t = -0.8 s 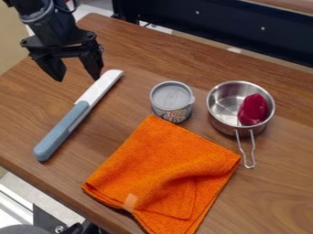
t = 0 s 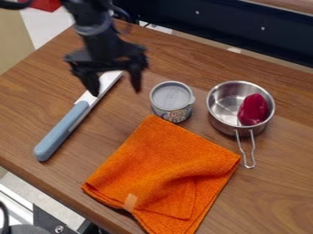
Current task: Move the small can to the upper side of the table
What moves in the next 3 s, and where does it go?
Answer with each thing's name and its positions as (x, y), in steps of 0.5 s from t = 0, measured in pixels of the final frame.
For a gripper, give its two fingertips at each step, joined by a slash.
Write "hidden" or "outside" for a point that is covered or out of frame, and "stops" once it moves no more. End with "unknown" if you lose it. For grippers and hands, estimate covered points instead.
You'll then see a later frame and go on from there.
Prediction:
small tuna can: (172, 102) (172, 102) (172, 102) (172, 99) (175, 88) (178, 75) (179, 68)
black robot gripper: (96, 96)/(138, 92) (128, 114)/(168, 114) (137, 119)/(177, 119) (146, 116)/(185, 116) (156, 102)/(194, 102) (159, 87)/(196, 86) (150, 83)/(186, 81)

